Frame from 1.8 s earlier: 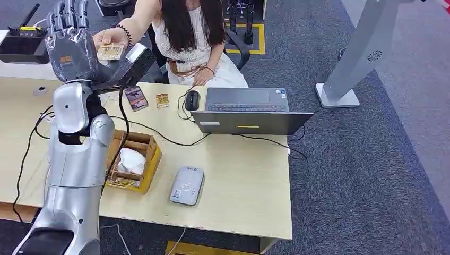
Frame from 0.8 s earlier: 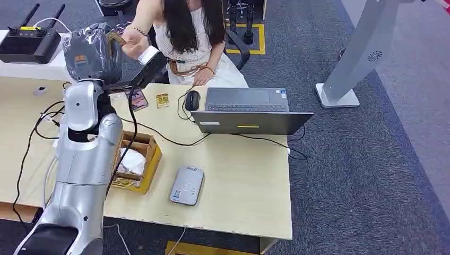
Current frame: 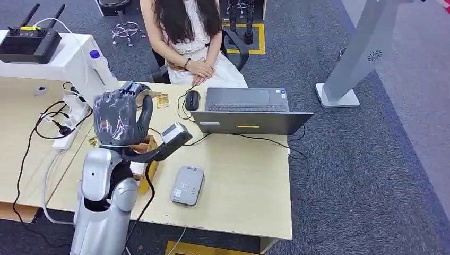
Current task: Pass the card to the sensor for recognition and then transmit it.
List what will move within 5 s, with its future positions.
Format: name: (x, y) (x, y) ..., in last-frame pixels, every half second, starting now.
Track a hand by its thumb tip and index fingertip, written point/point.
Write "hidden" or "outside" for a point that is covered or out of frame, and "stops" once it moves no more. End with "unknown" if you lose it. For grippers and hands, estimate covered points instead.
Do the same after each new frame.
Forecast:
gold card: (148, 94) (163, 132) (174, 162) (175, 166) (170, 152) (159, 132) (126, 86) (116, 65) (140, 84) (164, 102) (169, 106)
smartphone: hidden (136, 98) (136, 98) (136, 98) (136, 98) (136, 98) (136, 98) (136, 98) (136, 98) (136, 98) (144, 88)
robot hand: (148, 97)/(146, 88) (163, 135)/(162, 127) (176, 166)/(175, 157) (178, 170)/(176, 161) (172, 156)/(171, 147) (161, 135)/(159, 126) (128, 89)/(122, 78) (116, 73)/(108, 56) (135, 102)/(127, 73) (154, 131)/(145, 90) (150, 155)/(141, 112)
human hand on the left: (212, 69)/(210, 75) (213, 70)/(212, 77) (214, 70)/(212, 77) (214, 70)/(212, 77) (214, 70)/(212, 77) (201, 67)/(200, 75) (139, 53)/(141, 65) (111, 49)/(113, 63) (135, 60)/(133, 72) (158, 70)/(153, 81) (161, 68)/(155, 80)

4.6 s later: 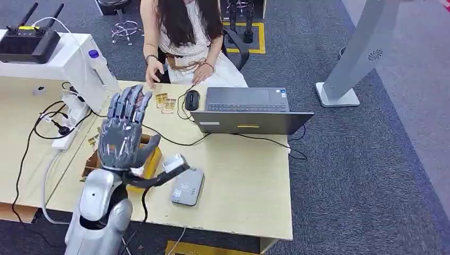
smartphone: (136, 98) (146, 85) (156, 72) (193, 73) (201, 71) (211, 76) (220, 83) stops
robot hand: (157, 137)/(149, 93) (148, 160)/(139, 117) (138, 183)/(129, 142) (123, 188)/(112, 149) (124, 192)/(111, 153) (124, 192)/(112, 153) (125, 189)/(111, 149) (126, 188)/(113, 149) (128, 189)/(115, 152) (127, 187)/(118, 158) (126, 183)/(120, 165)
human hand on the left: (162, 73)/(157, 82) (161, 66)/(155, 80) (159, 60)/(152, 77) (192, 64)/(188, 80) (199, 68)/(199, 80) (205, 71)/(207, 81) (213, 76)/(214, 84) (216, 79)/(215, 86) (216, 80)/(215, 86) (219, 76)/(214, 86) outside
human hand on the right: (195, 74)/(193, 84) (195, 74)/(193, 84) (195, 74)/(193, 84) (199, 66)/(204, 78) (203, 65)/(204, 77) (214, 69)/(215, 81) (221, 75)/(225, 85) (223, 77)/(227, 87) stops

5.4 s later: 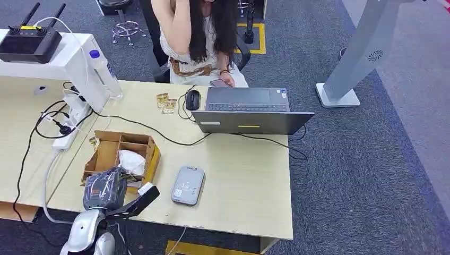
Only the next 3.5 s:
gold card: (122, 178) (123, 174) (116, 135) (110, 96) (103, 58) (114, 47) (141, 74) (167, 102)
robot hand: (124, 180)/(122, 170) (120, 178)/(119, 168) (113, 139)/(111, 128) (106, 100)/(104, 88) (99, 61)/(96, 49) (112, 50)/(107, 33) (120, 56)/(109, 19) (125, 64)/(108, 9)
human hand on the left: outside (186, 25)/(187, 18) (177, 50)/(177, 48) (168, 74)/(166, 77) (159, 99)/(156, 106) (121, 49)/(124, 61) (143, 67)/(142, 76) (172, 94)/(166, 101)

